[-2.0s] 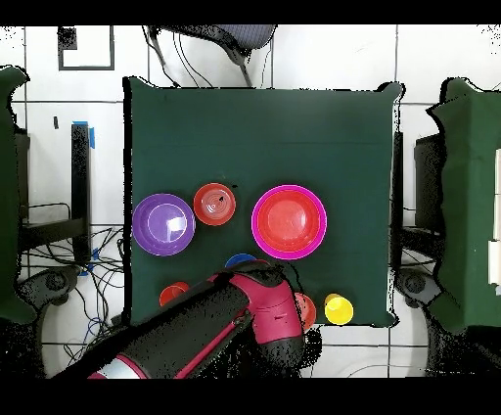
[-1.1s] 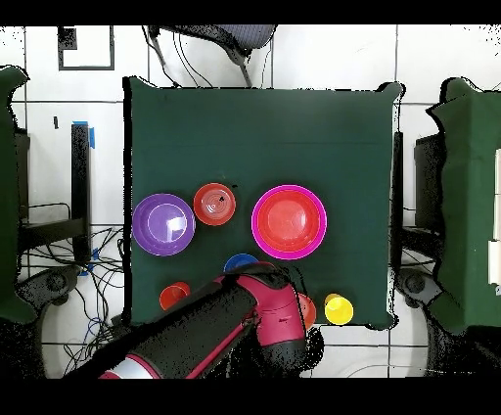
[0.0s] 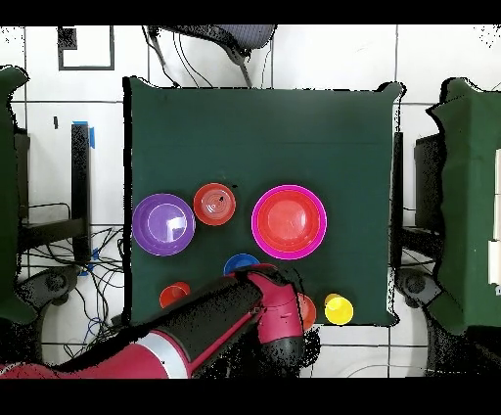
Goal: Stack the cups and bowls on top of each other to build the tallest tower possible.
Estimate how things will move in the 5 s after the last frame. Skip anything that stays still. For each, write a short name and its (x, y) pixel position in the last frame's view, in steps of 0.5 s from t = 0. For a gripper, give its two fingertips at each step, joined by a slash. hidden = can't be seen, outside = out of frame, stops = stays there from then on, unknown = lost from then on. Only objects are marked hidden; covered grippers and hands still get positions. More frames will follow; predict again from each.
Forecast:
gripper: (260, 291)/(272, 283) (259, 297)/(271, 289) (257, 296)/(270, 289) (258, 297)/(270, 290) (257, 304)/(270, 298) (248, 302)/(261, 296) (242, 296)/(255, 288) (240, 290)/(252, 283) (241, 287)/(254, 280) (247, 284)/(260, 278) (260, 287)/(274, 283)

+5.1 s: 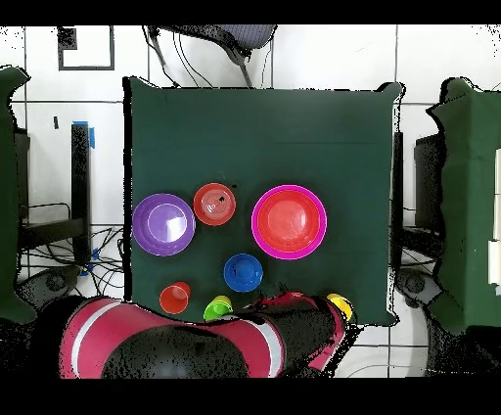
gripper: (261, 287)/(275, 283) (262, 296)/(276, 292) (260, 302)/(273, 298) (254, 296)/(267, 291) (247, 291)/(261, 286) (253, 286)/(267, 281) (259, 286)/(273, 282) (260, 289)/(273, 285) (260, 289)/(273, 285) (259, 288)/(273, 284) (255, 285)/(269, 280)

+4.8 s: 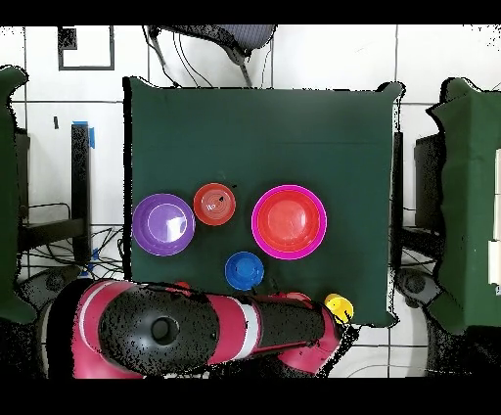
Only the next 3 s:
small blue bowl: (244, 270) (244, 270) (244, 270) (246, 274) (248, 278) stops
gripper: (256, 286)/(269, 282) (255, 284)/(269, 279) (255, 285)/(269, 281) (257, 284)/(270, 280) (257, 285)/(270, 282) (264, 281)/(264, 281) (264, 277)/(264, 277)

